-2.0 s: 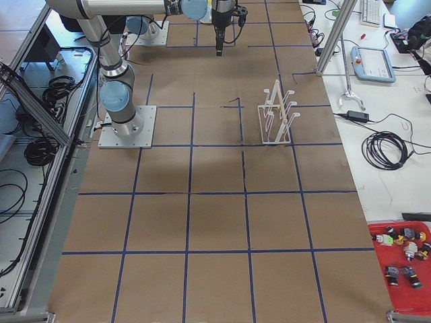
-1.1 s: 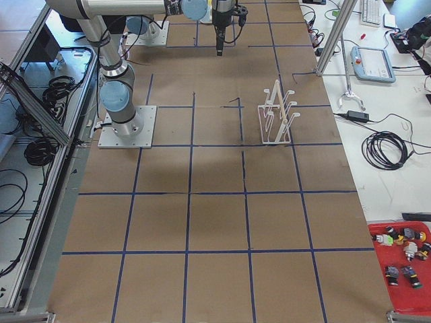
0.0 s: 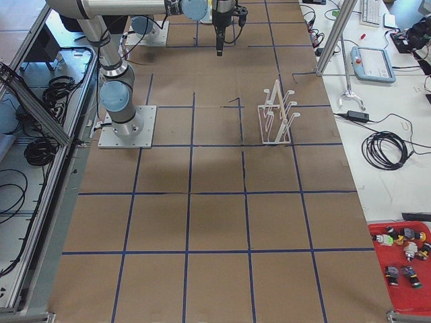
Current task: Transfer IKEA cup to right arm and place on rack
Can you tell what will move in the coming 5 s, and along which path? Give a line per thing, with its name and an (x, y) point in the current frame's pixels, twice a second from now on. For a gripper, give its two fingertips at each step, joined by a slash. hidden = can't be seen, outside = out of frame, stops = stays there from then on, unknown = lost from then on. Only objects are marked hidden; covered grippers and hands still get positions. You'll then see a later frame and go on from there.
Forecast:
robot's left gripper: outside outside outside outside/(230, 3) (229, 7)/(229, 14) (227, 11)/(227, 18) (226, 12)/(226, 17) (227, 12)/(227, 12) (229, 1)/(229, 2) outside outside
robot's right gripper: (221, 43)/(219, 55) (221, 43)/(219, 55) (221, 43)/(219, 56) (221, 44)/(219, 56) (221, 43)/(219, 56) (221, 43)/(219, 56) (226, 39)/(223, 53) (240, 34)/(233, 50) (246, 27)/(236, 44) (246, 25)/(236, 42) (244, 21)/(235, 40)

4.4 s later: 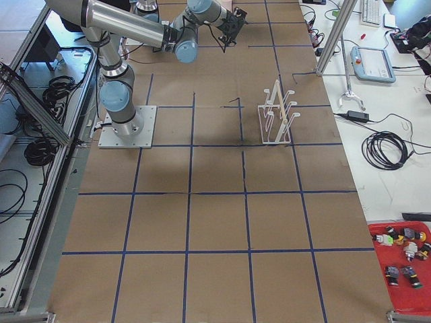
white cup: hidden hidden hidden (272, 1) (260, 9) (251, 16) (250, 18) (249, 20) stops
robot's left gripper: outside outside outside outside (253, 12)/(253, 12) (244, 18)/(243, 19) (240, 21)/(239, 21) stops
robot's right gripper: (247, 25)/(236, 42) (245, 22)/(236, 40) (242, 20)/(234, 38) (242, 21)/(232, 39) (241, 23)/(232, 40) (242, 25)/(232, 41) (247, 22)/(237, 38) (250, 19)/(240, 35) (253, 18)/(243, 33) (257, 17)/(247, 32) (256, 17)/(247, 31)

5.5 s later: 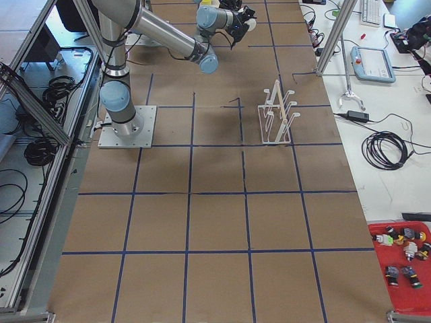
white cup: (249, 22) (250, 23) (252, 24) (255, 26) (268, 33) (281, 45) (287, 57) (290, 67) (292, 77) (293, 84) (292, 89)
robot's left gripper: (240, 21)/(239, 21) (242, 19)/(239, 20) (247, 15)/(233, 18) (253, 4)/(241, 7) (258, 2)/(250, 6) (258, 4)/(256, 9) outside/(248, 2) outside outside outside outside
robot's right gripper: (255, 18)/(248, 29) (256, 19)/(248, 30) (256, 19)/(248, 30) (261, 23)/(254, 34) (276, 28)/(270, 42) (288, 40)/(285, 55) (296, 54)/(296, 67) (306, 63)/(309, 74) (303, 72)/(305, 82) (299, 78)/(301, 88) (298, 77)/(301, 90)

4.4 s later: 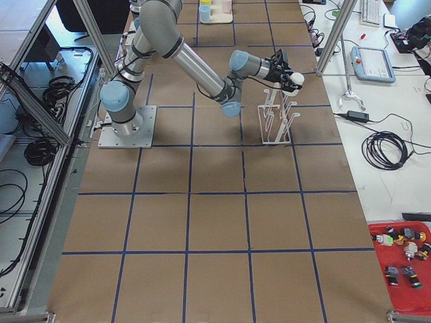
white cup: (294, 83) (292, 88) (290, 93) stops
robot's left gripper: outside outside outside outside/(209, 5) (209, 6)/(208, 13) (209, 9)/(208, 16) (208, 11)/(208, 17) (208, 14)/(207, 15) (210, 8)/(210, 8) outside outside
robot's right gripper: (299, 77)/(302, 88) (299, 78)/(301, 90) (298, 76)/(301, 90) (298, 66)/(302, 80) (294, 47)/(297, 63) (285, 28)/(286, 48) (273, 25)/(271, 46) (267, 22)/(263, 43) (264, 17)/(259, 38) (258, 15)/(252, 35) (256, 16)/(248, 34)

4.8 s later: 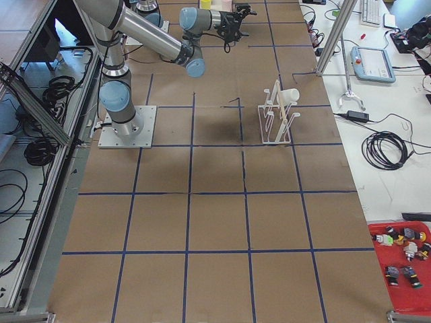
light blue cup: hidden hidden hidden hidden (256, 7) (252, 14) (250, 15) (249, 15) stops
robot's left gripper: outside outside outside outside (249, 7)/(249, 7) (244, 13)/(244, 13) stops
robot's right gripper: (256, 15)/(249, 34) (256, 16)/(248, 34) (257, 17)/(248, 34) (257, 18)/(248, 35) (256, 18)/(248, 35) (253, 17)/(243, 33) (249, 18)/(239, 32) (249, 15)/(238, 29) (250, 14)/(239, 27) (256, 13)/(245, 26) (259, 13)/(247, 26)

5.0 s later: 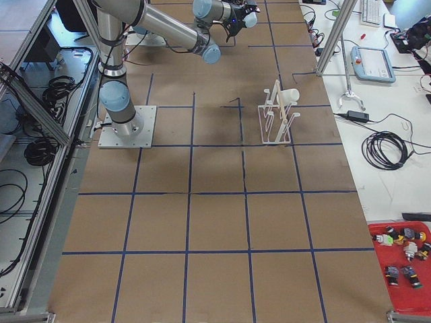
light blue cup: (249, 18) (249, 18) (249, 18) (249, 18) (249, 18) (250, 18) (250, 18) (257, 24) (267, 34) (278, 46) (289, 61)
robot's left gripper: (241, 14)/(241, 14) (241, 14)/(241, 14) (241, 14)/(241, 14) (241, 14)/(241, 14) (242, 13)/(241, 13) (244, 11)/(240, 12) (248, 8)/(235, 9) (252, 2)/(239, 4) outside/(250, 1) (264, 1)/(259, 6) outside/(258, 2)
robot's right gripper: (259, 13)/(247, 26) (259, 14)/(247, 27) (257, 14)/(246, 27) (257, 14)/(246, 27) (257, 15)/(248, 25) (257, 15)/(248, 25) (257, 15)/(248, 24) (263, 19)/(254, 29) (277, 28)/(270, 42) (288, 40)/(283, 55) (294, 58)/(292, 72)

